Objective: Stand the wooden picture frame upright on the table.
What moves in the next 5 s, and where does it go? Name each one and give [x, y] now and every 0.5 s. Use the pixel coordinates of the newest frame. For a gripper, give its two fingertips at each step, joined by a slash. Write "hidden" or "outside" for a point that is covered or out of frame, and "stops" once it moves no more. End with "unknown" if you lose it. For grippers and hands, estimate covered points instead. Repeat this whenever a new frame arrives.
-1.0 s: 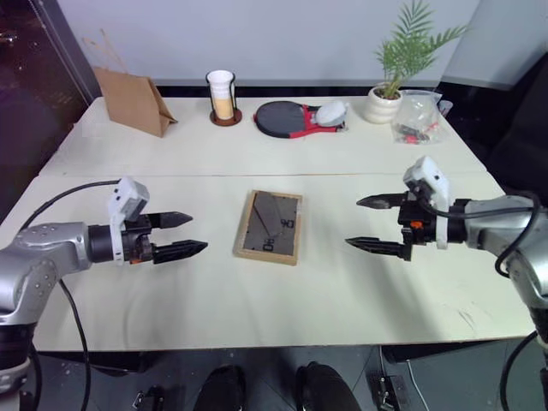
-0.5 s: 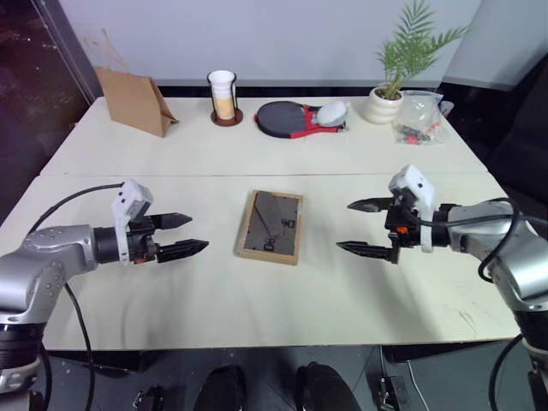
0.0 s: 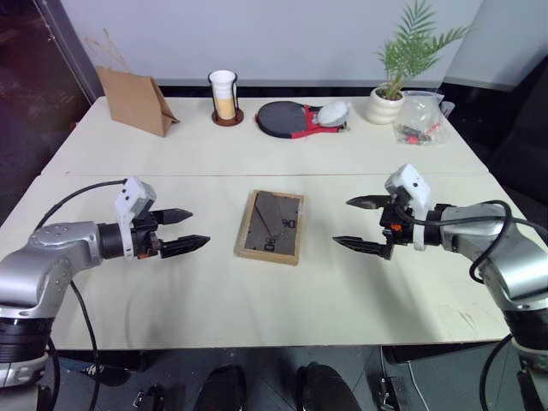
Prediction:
wooden picture frame: [271, 227] [271, 227] [269, 229] [264, 238] [265, 239] [259, 241] [261, 238] [265, 226] [262, 221] [257, 220] [252, 219]
left gripper: [193, 213]/[211, 238] [221, 215]/[224, 222] [240, 231]/[240, 234] [232, 249]/[234, 251] [226, 265]/[235, 267] [235, 256]/[246, 250] [239, 251]/[243, 247] [236, 239]/[240, 234] [231, 236]/[236, 231] [228, 236]/[232, 231] [224, 237]/[228, 232]
right gripper: [346, 202]/[332, 239] [328, 208]/[326, 217] [300, 221]/[300, 223] [294, 234]/[294, 236] [307, 247]/[307, 250] [290, 260]/[290, 263] [285, 266]/[285, 270] [323, 208]/[317, 219] [317, 170]/[302, 194] [283, 180]/[268, 206] [249, 190]/[235, 219]

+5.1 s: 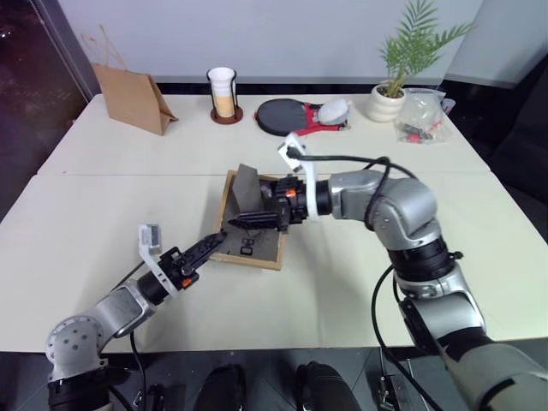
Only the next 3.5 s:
wooden picture frame: [251, 219] [255, 209] [260, 200] [264, 196] [262, 197] [260, 204] [257, 213] [258, 220]
left gripper: [223, 237]/[227, 232] [226, 227]/[230, 222] [230, 218]/[234, 213] [233, 213]/[237, 208] [232, 215]/[235, 210] [214, 212]/[223, 218] [191, 209]/[207, 227] [183, 210]/[202, 233]
right gripper: [242, 192]/[228, 222] [280, 167]/[267, 207] [325, 146]/[317, 193] [276, 161]/[277, 188] [272, 165]/[275, 170] [271, 194]/[272, 199] [269, 230]/[269, 236] [269, 247]/[269, 253]

